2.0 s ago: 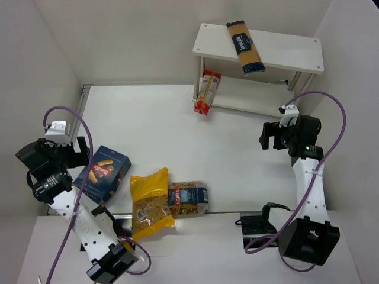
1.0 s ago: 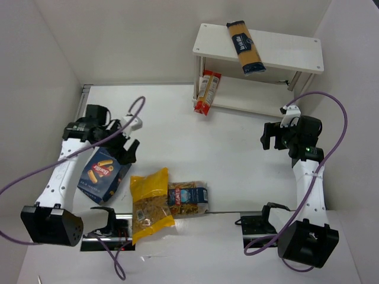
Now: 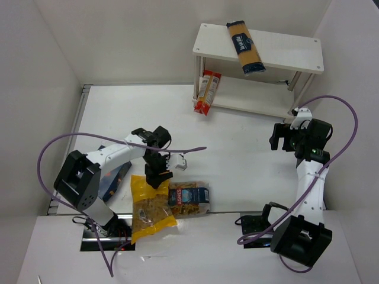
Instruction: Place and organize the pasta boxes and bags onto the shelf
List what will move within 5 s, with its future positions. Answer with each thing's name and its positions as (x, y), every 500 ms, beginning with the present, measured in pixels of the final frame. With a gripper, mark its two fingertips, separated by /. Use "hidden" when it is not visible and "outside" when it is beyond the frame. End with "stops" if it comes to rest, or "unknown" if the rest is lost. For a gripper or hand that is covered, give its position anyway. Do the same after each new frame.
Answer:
yellow pasta bag: (152, 205) (160, 175) (168, 148) (171, 140) (163, 137) (155, 132) (150, 128) (155, 124) (171, 118) (185, 108) (193, 115)
clear pasta bag with blue label: (185, 199) (189, 196) (192, 194) stops
robot's left gripper: (156, 177)/(157, 188) (164, 163)/(164, 163) (166, 130)/(166, 130) (166, 124)/(166, 124) (159, 122)/(159, 122) (148, 117)/(148, 117) (140, 113)/(140, 113) (137, 111)/(137, 111) (117, 104)/(129, 109) (95, 119)/(113, 122) (85, 135)/(106, 136)
robot's right gripper: (271, 140)/(291, 139) (270, 140)/(291, 139) (264, 141)/(284, 138) (224, 145)/(234, 132) (190, 145)/(194, 131) (169, 142)/(172, 127) (161, 143)/(165, 128) (153, 139)/(153, 137) (165, 141)/(167, 137) (190, 121)/(193, 118) (198, 123)/(201, 119)

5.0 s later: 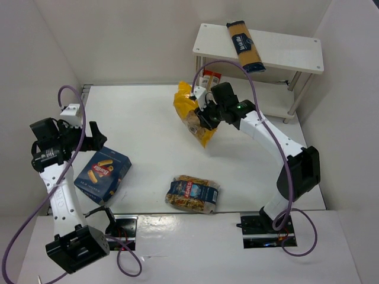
yellow pasta bag: (194, 115) (216, 110) (225, 107) (232, 108) (238, 108) (242, 103) (239, 99) (236, 97) stops
robot's right gripper: (201, 125)/(204, 121) (222, 117)/(225, 113) (240, 116)/(243, 113) (244, 111)/(246, 108) (244, 109)/(245, 106) (246, 103)/(248, 100) (242, 100)/(244, 97) (240, 101)/(241, 98) (238, 102)/(240, 99) (228, 111)/(237, 99) (217, 118)/(227, 104)

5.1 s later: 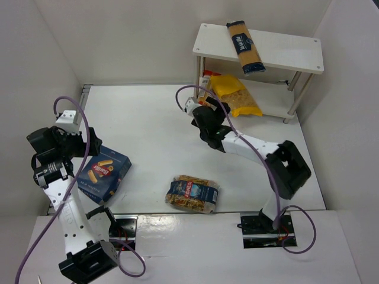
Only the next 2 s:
robot's right gripper: (216, 119)/(226, 103) (239, 131)/(257, 118) (272, 131)/(295, 131) (273, 136)/(295, 137) unknown

